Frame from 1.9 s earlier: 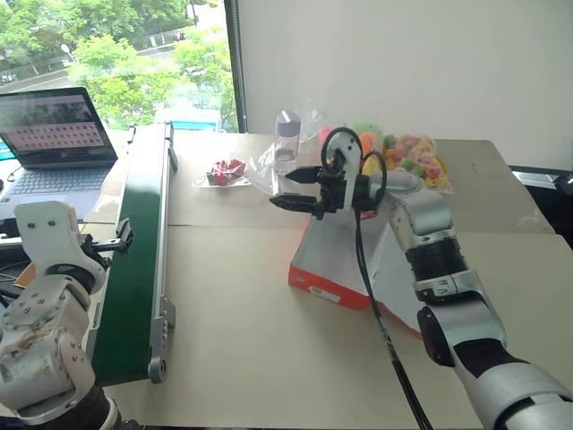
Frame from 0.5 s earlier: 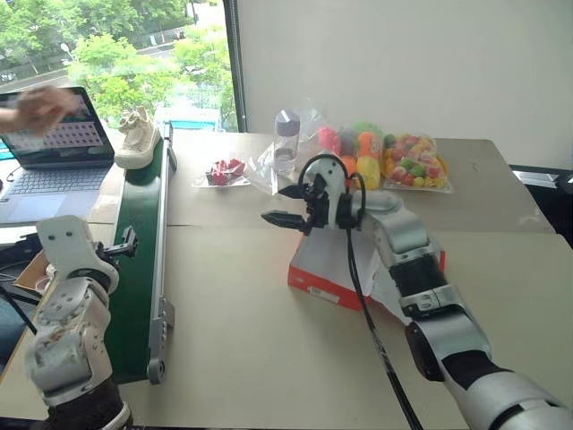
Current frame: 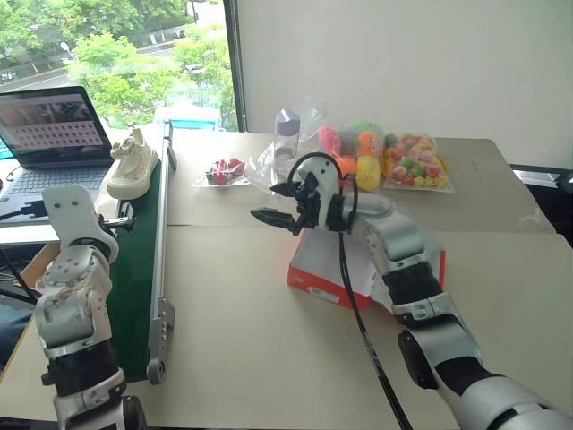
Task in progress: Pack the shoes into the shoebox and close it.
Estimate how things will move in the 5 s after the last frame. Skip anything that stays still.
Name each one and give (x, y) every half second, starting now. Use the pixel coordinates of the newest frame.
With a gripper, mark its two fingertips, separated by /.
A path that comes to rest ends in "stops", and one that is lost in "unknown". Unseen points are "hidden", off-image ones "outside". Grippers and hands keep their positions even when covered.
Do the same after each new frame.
cream perforated shoe: (133, 167) (128, 197) (124, 204) (122, 204) (131, 154) (221, 131) (286, 128) (304, 128) (310, 139) (347, 176) (368, 241)
left gripper: (76, 206)/(127, 203) (88, 203)/(135, 203) (106, 202)/(131, 204) (111, 202)/(128, 204) (116, 153)/(133, 153) (203, 133)/(219, 133) (270, 132)/(285, 132) (293, 135)/(307, 136) (272, 132)/(293, 139) (274, 150)/(295, 167) (292, 158)/(310, 173)
right gripper: (250, 211)/(269, 188) (255, 210)/(276, 187) (258, 209)/(279, 186) (260, 209)/(281, 185) (260, 209)/(280, 185) (287, 126)/(297, 133) (299, 107)/(306, 120) (307, 110)/(308, 119) (320, 118)/(318, 126) (355, 159)/(358, 154) (367, 221)/(370, 215)

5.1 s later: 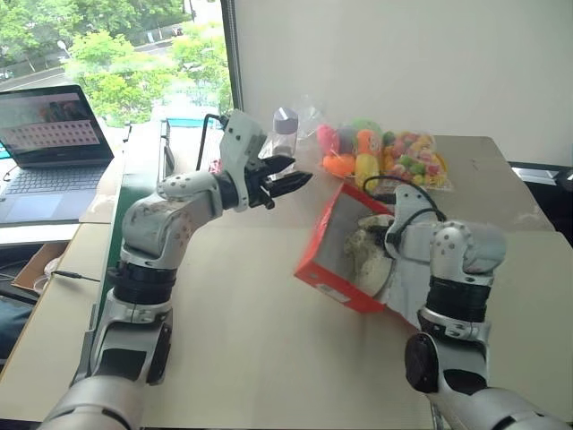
cream perforated shoe: (372, 254) (371, 258) (358, 254) stops
cream perforated shoe: hidden hidden hidden hidden (136, 123) (137, 153) (133, 180) (128, 212) (147, 173) (265, 119) (297, 126)
left gripper: (295, 159)/(313, 175) (295, 158)/(313, 173) (293, 159)/(311, 174) (206, 174)/(241, 181) (106, 195)/(160, 193) (109, 195)/(160, 195) (94, 213)/(142, 211) (102, 224)/(149, 223) (130, 189)/(164, 189) (252, 143)/(279, 143) (283, 150)/(310, 155)
right gripper: (369, 234)/(372, 228) (365, 244)/(369, 236) (368, 202)/(381, 186) (306, 184)/(323, 165) (236, 193)/(252, 168) (226, 208)/(244, 180) (227, 206)/(246, 178) (229, 203)/(248, 175) (231, 173)/(254, 155) (292, 99)/(305, 126) (305, 109)/(304, 121)

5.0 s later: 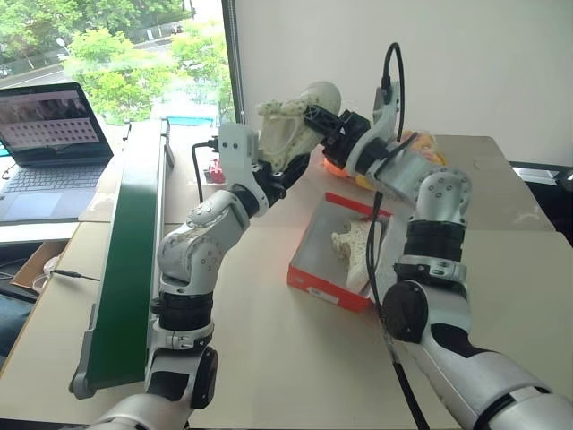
cream perforated shoe: (359, 254) (359, 254) (359, 254) (359, 254) (361, 255) (378, 257) (402, 261) (403, 264) (393, 262) (394, 262) (401, 264)
cream perforated shoe: (297, 126) (314, 131) (334, 178) (335, 220) (333, 232) (347, 245) (370, 254) (372, 263) (362, 268) (365, 270) (372, 272)
red shoebox with hinged lid: (357, 259) (357, 259) (357, 259) (357, 259) (359, 259) (374, 260) (398, 263) (402, 264) (395, 263) (398, 264) (406, 267)
left gripper: (283, 150)/(310, 155) (267, 165)/(301, 175) (269, 174)/(301, 186) (267, 180)/(298, 197) (271, 197)/(299, 222) (271, 200)/(299, 226) (273, 201)/(300, 228) (273, 200)/(299, 228) (277, 200)/(302, 228) (286, 201)/(310, 231) (323, 215)/(330, 253)
right gripper: (305, 109)/(304, 121) (323, 115)/(323, 123) (344, 165)/(348, 160) (342, 206)/(346, 198) (337, 218)/(341, 211) (346, 230)/(351, 224) (361, 243)/(365, 236) (348, 257)/(355, 245) (332, 262)/(346, 242) (352, 196)/(374, 185) (449, 298)/(466, 296)

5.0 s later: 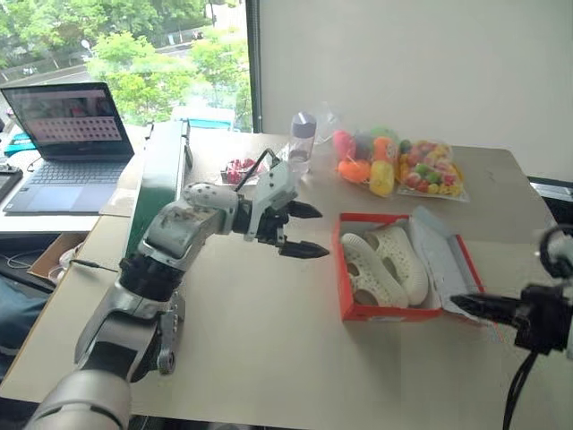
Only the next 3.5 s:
cream perforated shoe: (401, 264) (392, 260) (390, 259) (392, 257) (393, 255) (393, 255) hidden hidden
red shoebox with hinged lid: (406, 267) (397, 263) (396, 262) (405, 255) (417, 246) (390, 250) (379, 260) (377, 262)
left gripper: (323, 215)/(330, 253) (331, 215)/(336, 254) (304, 215)/(312, 253) (284, 199)/(294, 237) (261, 178)/(272, 217) (263, 176)/(274, 215) (262, 176)/(274, 215) (260, 183)/(272, 221)
right gripper: (449, 298)/(466, 296) (437, 340)/(449, 340) (432, 308)/(441, 305) (460, 281)/(471, 278) (492, 254)/(503, 249) (429, 226)/(440, 226) (362, 238)/(372, 233) (347, 249)/(356, 243)

